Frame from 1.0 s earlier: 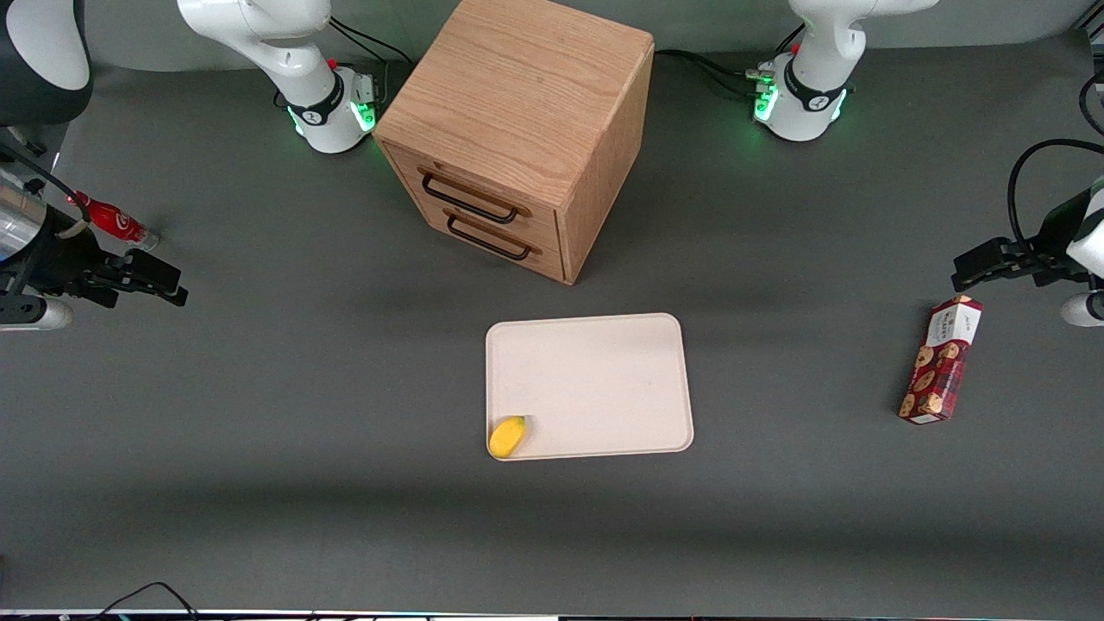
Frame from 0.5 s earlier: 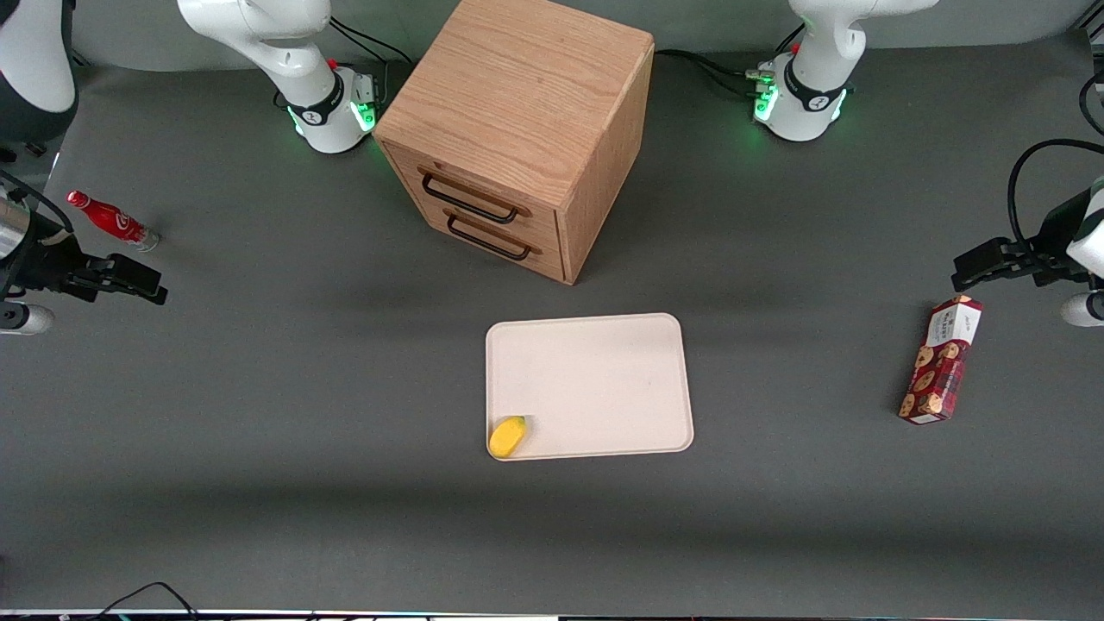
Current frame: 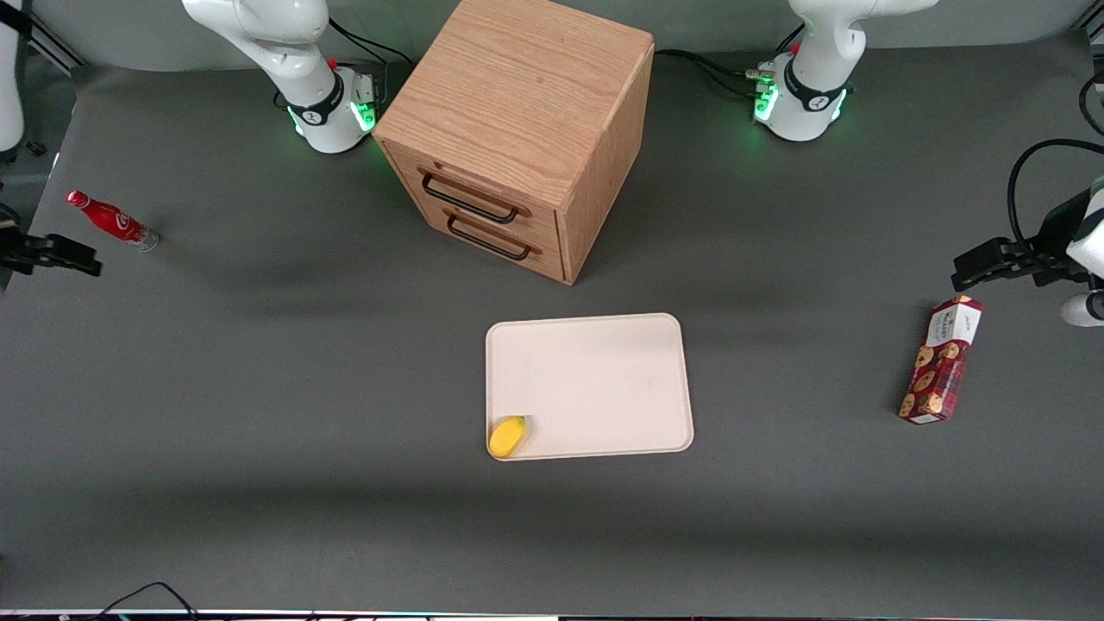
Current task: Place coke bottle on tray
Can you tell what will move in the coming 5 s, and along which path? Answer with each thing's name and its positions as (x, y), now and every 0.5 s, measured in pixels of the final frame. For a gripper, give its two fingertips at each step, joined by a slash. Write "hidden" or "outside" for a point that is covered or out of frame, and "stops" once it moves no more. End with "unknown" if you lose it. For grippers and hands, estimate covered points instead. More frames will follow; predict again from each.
red coke bottle: (116, 223) (116, 223) (116, 223) (116, 223) (116, 223) (102, 230) (87, 239) (73, 247) (98, 280) (129, 315) (201, 343)
gripper: (34, 269)/(96, 271) (9, 235)/(64, 230) (36, 206)/(85, 202) (56, 209)/(103, 205) (64, 207)/(109, 203) (81, 209)/(101, 207) (82, 210)/(99, 209) (45, 230)/(64, 229) outside/(10, 257) (9, 293)/(36, 295) (173, 321)/(197, 325)

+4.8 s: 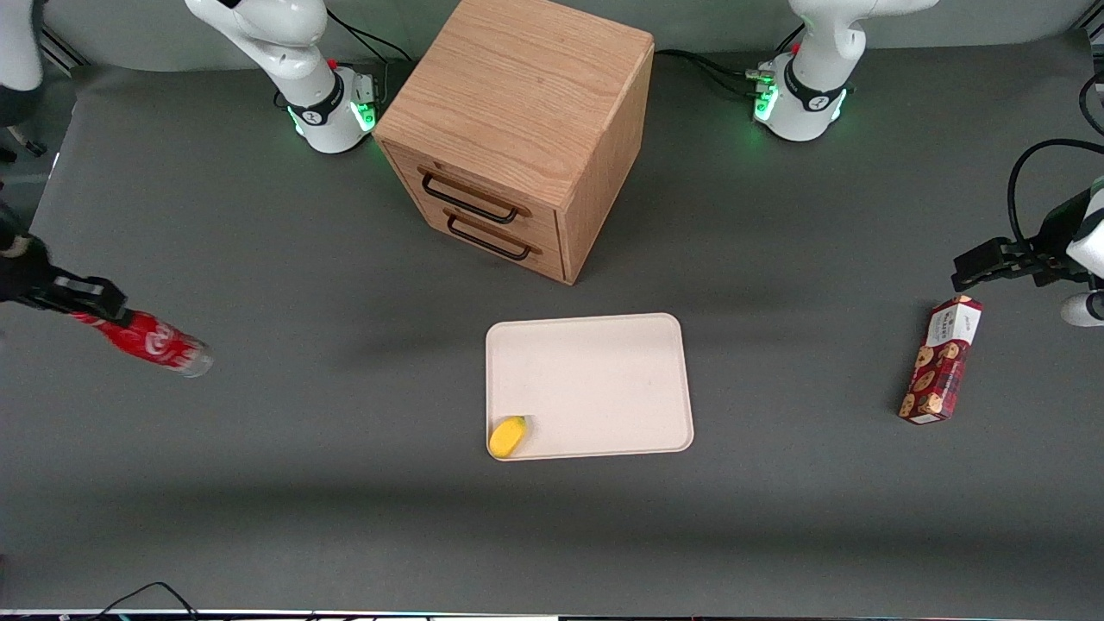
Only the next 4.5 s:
red coke bottle: (150, 340) (316, 350) (460, 360) (506, 364) stops
gripper: (113, 318)/(137, 322) (341, 323)/(365, 328) (439, 339)/(461, 342) (493, 351)/(513, 353) (499, 357)/(518, 358) (483, 360)/(524, 364) (456, 371)/(512, 374) (322, 365)/(386, 362) (157, 324)/(225, 323) (102, 292)/(167, 290)

